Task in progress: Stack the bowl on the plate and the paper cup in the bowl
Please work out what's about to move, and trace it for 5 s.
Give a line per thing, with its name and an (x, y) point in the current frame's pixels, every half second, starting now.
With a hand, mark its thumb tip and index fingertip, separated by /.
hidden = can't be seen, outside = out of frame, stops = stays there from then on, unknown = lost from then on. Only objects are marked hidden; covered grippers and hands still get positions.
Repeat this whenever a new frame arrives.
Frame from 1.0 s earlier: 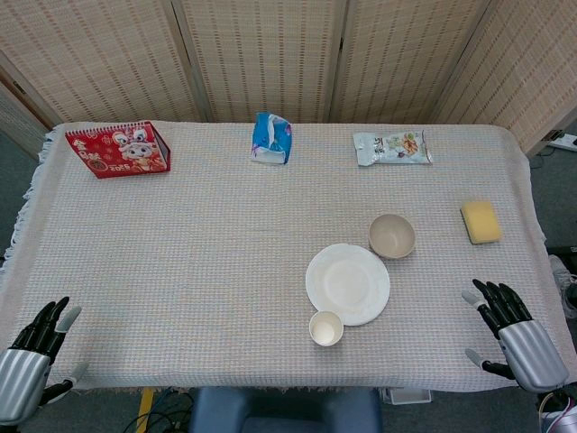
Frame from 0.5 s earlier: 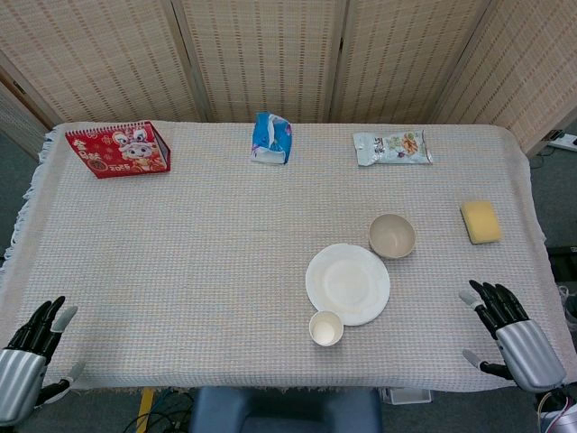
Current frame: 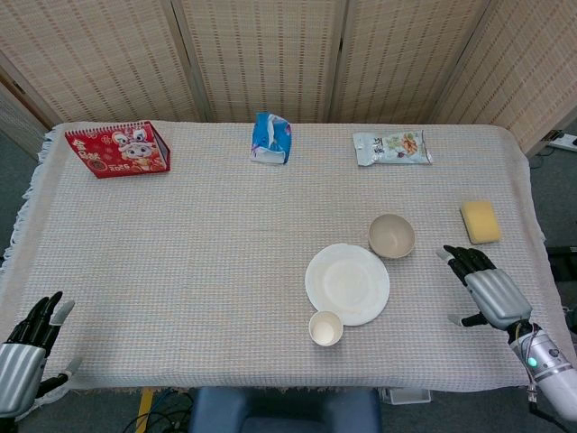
beige bowl: (392, 236) (392, 236) (392, 236) (392, 236) (392, 236) (389, 235) (381, 242) (369, 262) (358, 275) stops
left robot hand: (80, 358)/(73, 301) (74, 350)/(64, 293) (70, 343)/(59, 286) (70, 338)/(59, 283) (69, 336)/(59, 281) (73, 339)/(63, 282) (75, 340)/(67, 284) (76, 343)/(67, 286) (71, 344)/(60, 287) stops
right robot hand: (449, 316)/(437, 251) (409, 279)/(394, 219) (389, 264)/(374, 207) (388, 261)/(377, 204) (382, 259)/(374, 206) (381, 255)/(373, 213) (376, 263)/(365, 221) (366, 286)/(350, 243) (357, 298)/(339, 257) (353, 302)/(332, 249) (359, 309)/(333, 250)

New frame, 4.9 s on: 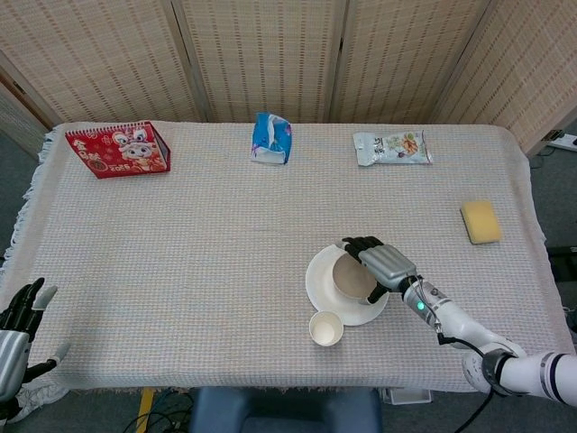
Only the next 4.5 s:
white paper cup: (325, 328) (325, 328) (325, 328) (325, 328) (325, 326) (336, 303) (356, 277) (371, 272) (366, 278) (365, 272)
left robot hand: (68, 343)/(56, 287) (74, 345)/(64, 289) (65, 346)/(50, 290) (61, 346)/(45, 290) (61, 345)/(45, 289) (67, 346)/(53, 289) (71, 344)/(60, 288) (75, 343)/(66, 287) (71, 342)/(60, 285) (75, 343)/(66, 287)
right robot hand: (360, 302)/(336, 244) (357, 335)/(321, 275) (342, 345)/(306, 297) (334, 348)/(302, 309) (332, 344)/(306, 310) (342, 320)/(321, 287) (362, 296)/(344, 261) (375, 289)/(360, 253) (368, 293)/(353, 260) (386, 296)/(362, 234)

